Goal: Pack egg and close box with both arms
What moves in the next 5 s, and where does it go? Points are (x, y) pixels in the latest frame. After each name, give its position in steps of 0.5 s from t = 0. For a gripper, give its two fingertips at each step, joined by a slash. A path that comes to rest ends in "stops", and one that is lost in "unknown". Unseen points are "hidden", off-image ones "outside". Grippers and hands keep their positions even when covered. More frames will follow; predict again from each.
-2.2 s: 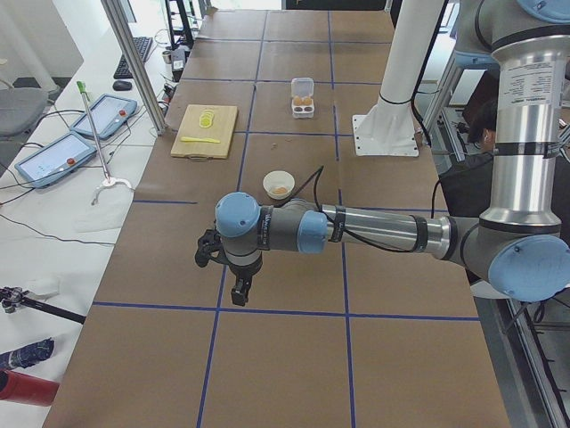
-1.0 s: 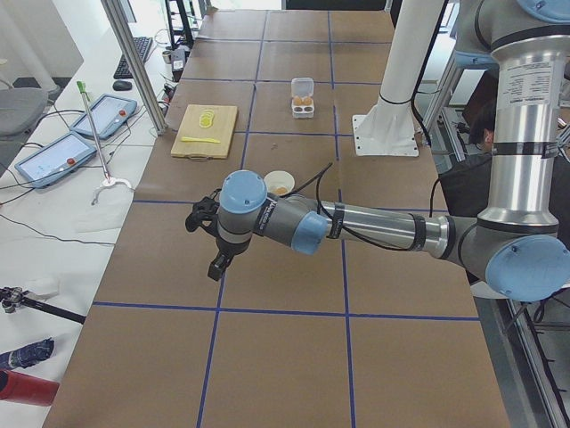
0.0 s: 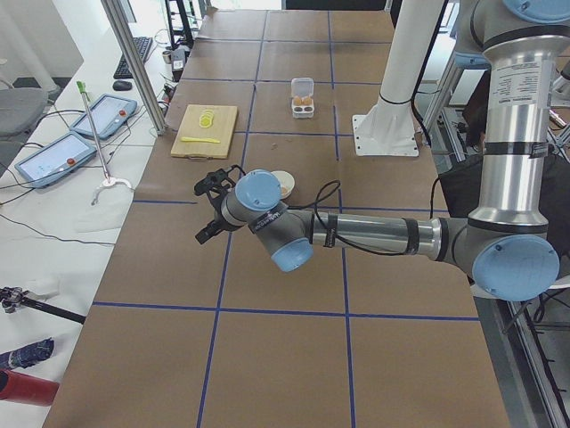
robot's left gripper: (205, 236)/(230, 218) (226, 208)/(245, 190) (257, 184)/(266, 165) (273, 176)/(274, 161) (277, 185)/(277, 170) (280, 190)/(280, 175) (281, 194)/(281, 180) stops

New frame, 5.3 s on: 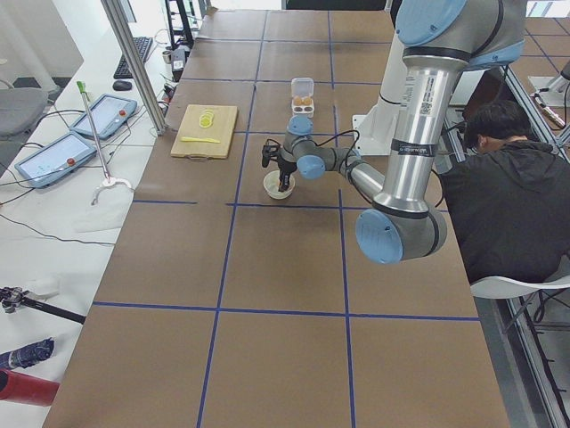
brown egg: (283, 187) (275, 177) (263, 158) (262, 137) (271, 118) (281, 100) (289, 94) (295, 99) (298, 103) (301, 105) (305, 108)
robot's left gripper: (281, 191)/(281, 182) (276, 183)/(277, 174) (259, 161)/(262, 152) (251, 129)/(258, 122) (263, 105)/(271, 98) (280, 90)/(288, 85) (290, 91)/(299, 89) (296, 97)/(305, 95) (298, 100)/(307, 97) (300, 100)/(309, 98) (303, 101)/(312, 99)

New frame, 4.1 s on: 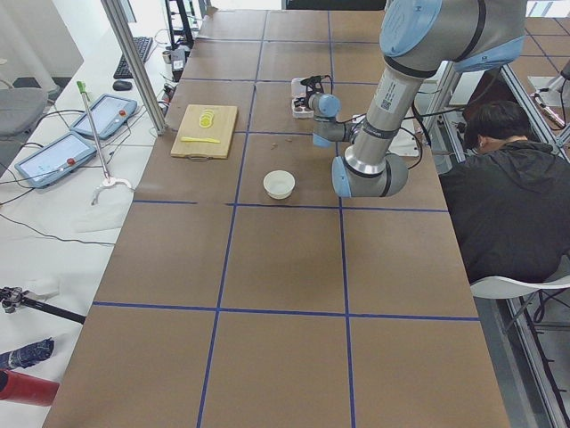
robot's left gripper: (298, 100)/(307, 97) (300, 100)/(309, 98) (303, 101)/(312, 99) (304, 101)/(313, 99) (303, 101)/(314, 98) (302, 99)/(315, 96) (301, 90)/(314, 85) (295, 83)/(310, 74) (269, 93)/(284, 80) (219, 121)/(235, 107) (198, 194)/(217, 178)

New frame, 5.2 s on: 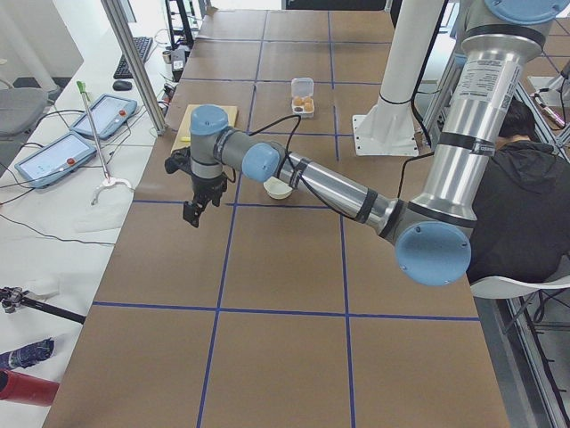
robot's left gripper: (196, 225)/(216, 207) (228, 292)/(242, 265) (242, 312)/(256, 281) (240, 311)/(254, 280) (238, 308)/(252, 278) (236, 307)/(251, 277) (237, 308)/(251, 278) (238, 309)/(252, 279) (239, 310)/(253, 280) stops
robot's right gripper: (291, 8)/(288, 2) (290, 7)/(287, 1) (288, 16)/(286, 10) (289, 43)/(288, 37) (294, 73)/(294, 68) (300, 92)/(300, 87) (296, 92)/(297, 85) (284, 76)/(283, 66) (276, 46)/(273, 35) (282, 17)/(279, 8) (296, 10)/(295, 1)

